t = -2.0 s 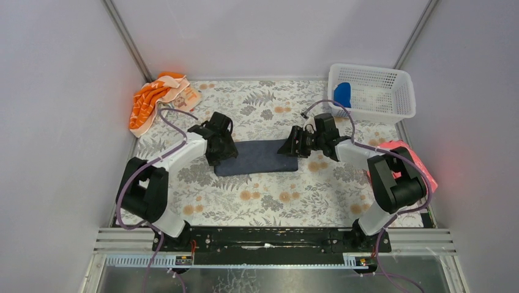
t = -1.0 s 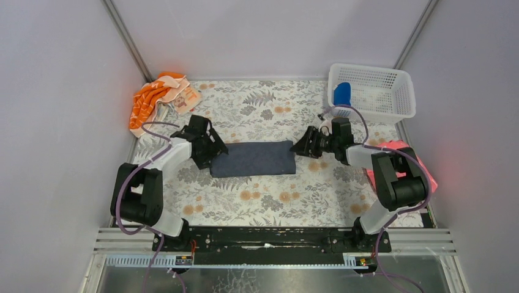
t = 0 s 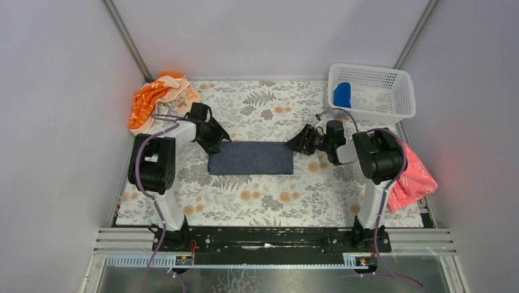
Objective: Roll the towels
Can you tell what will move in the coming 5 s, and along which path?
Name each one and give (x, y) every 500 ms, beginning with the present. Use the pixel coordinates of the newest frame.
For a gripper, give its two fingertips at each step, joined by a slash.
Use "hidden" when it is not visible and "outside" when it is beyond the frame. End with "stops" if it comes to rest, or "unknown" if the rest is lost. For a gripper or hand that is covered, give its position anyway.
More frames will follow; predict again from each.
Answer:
dark blue-grey towel: (251, 158) (250, 156) (250, 154) (248, 158) (248, 158) (257, 154) (266, 151) stops
robot's left gripper: (220, 150)/(229, 140) (228, 135)/(244, 128) (220, 129)/(239, 122) (212, 146)/(230, 139) (231, 137)/(248, 135) (268, 124)/(287, 128) (231, 131)/(253, 126) (204, 164)/(223, 152) (223, 180)/(238, 171) (229, 177)/(238, 171) (233, 174)/(238, 171)
robot's right gripper: (286, 144)/(291, 149) (283, 156)/(291, 158) (274, 173)/(281, 172) (246, 183)/(256, 178) (272, 176)/(284, 171) (273, 176)/(285, 171) (270, 184)/(278, 180) (246, 181)/(255, 176) (255, 174)/(261, 170) (257, 183)/(262, 180) (259, 191)/(266, 185)

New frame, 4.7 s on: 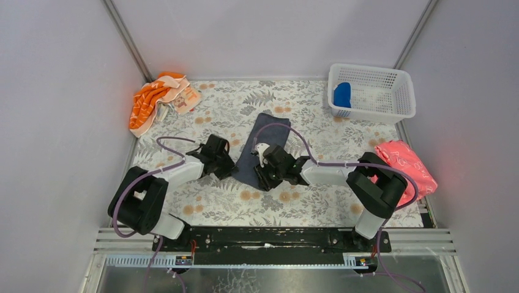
dark blue-grey towel: (262, 151) (263, 153) (264, 152) (264, 151) (264, 152) (262, 153) (259, 154) (256, 156) stops
robot's left gripper: (232, 175)/(237, 171) (233, 174)/(239, 170) (224, 183)/(236, 175) (229, 183)/(243, 175) (229, 185)/(237, 180) (230, 183)/(233, 182) (229, 180)/(229, 180) (215, 183)/(222, 179) (209, 183)/(221, 174) (211, 189)/(221, 183) (210, 186)/(222, 180)
robot's right gripper: (259, 188)/(265, 184) (253, 187)/(260, 180) (256, 193)/(262, 186) (259, 195)/(264, 188) (257, 196)/(261, 189) (255, 196)/(257, 191) (254, 194)/(254, 194) (250, 194)/(250, 194) (250, 193)/(250, 193) (252, 191)/(252, 191) (257, 191)/(257, 191)

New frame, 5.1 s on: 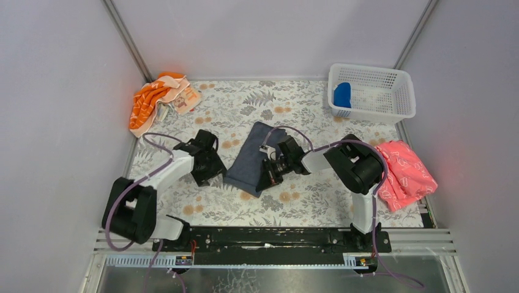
robot's left gripper: (209, 183)/(223, 175) (205, 196)/(220, 184) (216, 198)/(230, 186) (224, 189)/(236, 177) (227, 187)/(236, 176) (229, 186)/(237, 176) (229, 186)/(237, 176) (229, 186)/(236, 178) (230, 185)/(237, 176) (220, 190)/(231, 178) (215, 193)/(229, 178)
robot's right gripper: (257, 191)/(257, 191) (257, 191)/(257, 191) (257, 191)/(257, 191) (258, 191)/(258, 191) (258, 185)/(260, 184) (248, 191)/(253, 183) (250, 194)/(255, 185) (252, 192)/(256, 182) (254, 186)/(255, 184) (246, 195)/(246, 195) (249, 194)/(249, 194)

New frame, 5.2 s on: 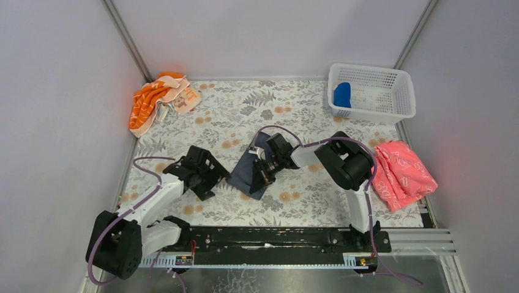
robot's left gripper: (215, 193)/(230, 178) (218, 193)/(230, 182) (212, 192)/(228, 177) (222, 193)/(236, 180) (230, 186)/(236, 181) (234, 182)/(236, 181) (234, 182)/(236, 181) (234, 182)/(236, 181) (233, 182)/(236, 180) (213, 186)/(225, 176) (212, 186)/(228, 172)
robot's right gripper: (251, 193)/(251, 193) (251, 193)/(251, 193) (252, 193)/(252, 193) (253, 193)/(253, 193) (253, 192)/(253, 192) (255, 182)/(259, 180) (247, 192)/(252, 185) (253, 195)/(258, 186) (256, 194)/(261, 185) (245, 196)/(246, 195) (248, 196)/(249, 195)

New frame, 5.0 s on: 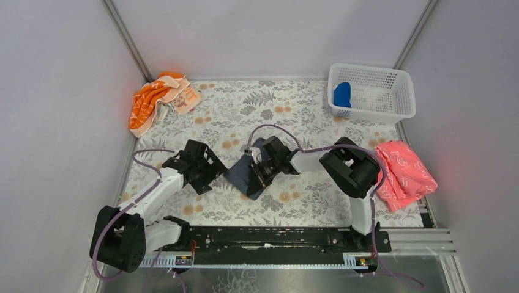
robot's left gripper: (213, 187)/(229, 173) (223, 188)/(237, 176) (229, 184)/(236, 177) (231, 183)/(237, 178) (231, 183)/(237, 177) (230, 182)/(238, 175) (217, 179)/(233, 165) (225, 187)/(240, 174) (231, 182)/(241, 173) (234, 179)/(243, 171) (236, 178)/(245, 170)
robot's right gripper: (248, 196)/(249, 195) (249, 195)/(250, 195) (250, 195)/(256, 191) (249, 195)/(258, 182) (248, 203)/(253, 190) (249, 193)/(250, 191) (249, 193)/(249, 192) (254, 190)/(255, 190) (256, 186)/(261, 186) (252, 187)/(262, 176) (255, 194)/(262, 181)

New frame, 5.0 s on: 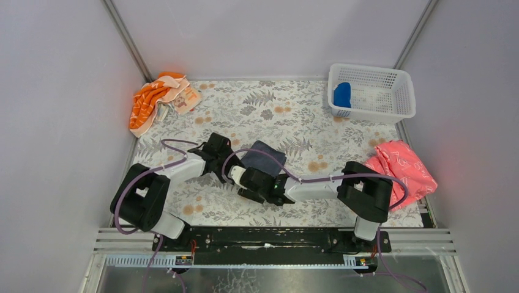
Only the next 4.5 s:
dark blue-grey towel: (259, 165) (257, 168) (253, 172) (252, 174) (252, 171) (253, 171) (252, 171) (245, 176) stops
robot's left gripper: (236, 178)/(245, 170) (228, 180)/(242, 169) (216, 184)/(233, 171) (224, 186)/(240, 174) (228, 184)/(242, 173) (228, 184)/(242, 173) (228, 183)/(242, 172) (218, 180)/(233, 166) (218, 188)/(233, 174) (224, 186)/(237, 173)
robot's right gripper: (255, 193)/(262, 180) (251, 192)/(253, 187) (247, 193)/(249, 191) (249, 190)/(251, 190) (251, 186)/(260, 178) (246, 196)/(253, 181) (252, 191)/(257, 181) (249, 191)/(252, 185) (247, 192)/(250, 191) (249, 189)/(256, 186)

